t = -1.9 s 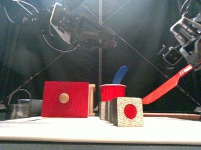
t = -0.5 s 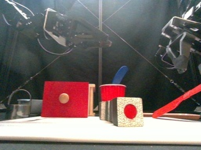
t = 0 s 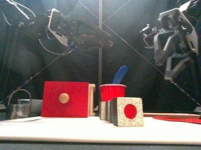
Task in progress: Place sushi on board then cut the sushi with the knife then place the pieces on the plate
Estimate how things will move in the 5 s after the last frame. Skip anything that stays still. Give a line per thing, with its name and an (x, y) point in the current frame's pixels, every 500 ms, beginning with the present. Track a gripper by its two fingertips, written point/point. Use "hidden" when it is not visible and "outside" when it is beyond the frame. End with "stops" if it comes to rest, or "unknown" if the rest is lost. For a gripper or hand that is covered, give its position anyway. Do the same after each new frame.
thin sushi slice with green centre: (108, 111) (108, 111) (108, 111) (108, 111) (108, 111) (108, 111) (109, 110) (125, 105) (149, 100) (149, 103) (147, 107)
left gripper: (112, 44)/(110, 44) (113, 46)/(111, 46) (93, 59)/(91, 58) (84, 64)/(83, 63) (83, 65)/(82, 64) (82, 67)/(81, 66) (80, 69)/(79, 68) (79, 70)/(78, 69) (79, 71)/(77, 70) (77, 73)/(75, 72) (75, 75)/(74, 74)
right gripper: (169, 79)/(159, 65) (147, 78)/(147, 69) (119, 91)/(120, 82) (108, 98)/(109, 90) (109, 102)/(109, 95) (111, 106)/(109, 99) (112, 107)/(111, 104) (128, 103)/(127, 101) (151, 99)/(149, 97) (153, 104)/(147, 103) (152, 105)/(143, 104)

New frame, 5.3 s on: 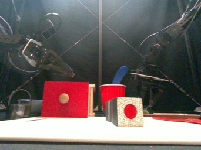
thick sushi piece with green centre: (118, 111) (118, 111) (118, 111) (118, 111) (118, 111) (117, 111) (114, 111) (117, 103) (140, 93) (163, 98) (164, 103)
left gripper: (74, 76)/(73, 75) (74, 76)/(73, 75) (80, 70)/(79, 69) (84, 70)/(82, 69) (83, 70)/(81, 70) (82, 72)/(80, 71) (80, 74)/(79, 73) (79, 75)/(78, 74) stops
right gripper: (151, 106)/(141, 105) (154, 90)/(146, 88) (143, 81)/(139, 71) (129, 85)/(129, 80) (125, 96)/(122, 90) (121, 105)/(116, 99) (117, 107)/(113, 103) (120, 100)/(117, 97) (142, 91)/(139, 89) (167, 98)/(163, 97) (170, 106)/(164, 106)

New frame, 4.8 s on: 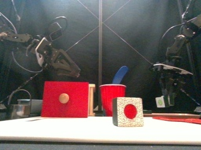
thick sushi piece with green centre: (165, 101) (162, 106) (173, 107) (175, 108) (176, 109) stops
sushi slice with red centre: (128, 112) (128, 112) (128, 112) (128, 112) (128, 112) (128, 112) (128, 112) (127, 112) (130, 111) (140, 111) (150, 110)
left gripper: (79, 75)/(78, 74) (76, 77)/(75, 76) (73, 77)/(72, 75) (77, 73)/(75, 72) (80, 70)/(78, 69) (80, 70)/(79, 69) (80, 69)/(78, 71) (79, 69)/(78, 72) (79, 69)/(77, 72) (77, 69)/(76, 71) (76, 70)/(75, 71)
right gripper: (172, 104)/(166, 104) (168, 109)/(162, 109) (172, 98)/(162, 96) (158, 84)/(153, 77) (147, 74)/(144, 65) (147, 77)/(139, 79) (143, 85)/(132, 91) (135, 98)/(126, 100) (135, 105)/(130, 104) (144, 104)/(139, 103) (154, 103)/(148, 103)

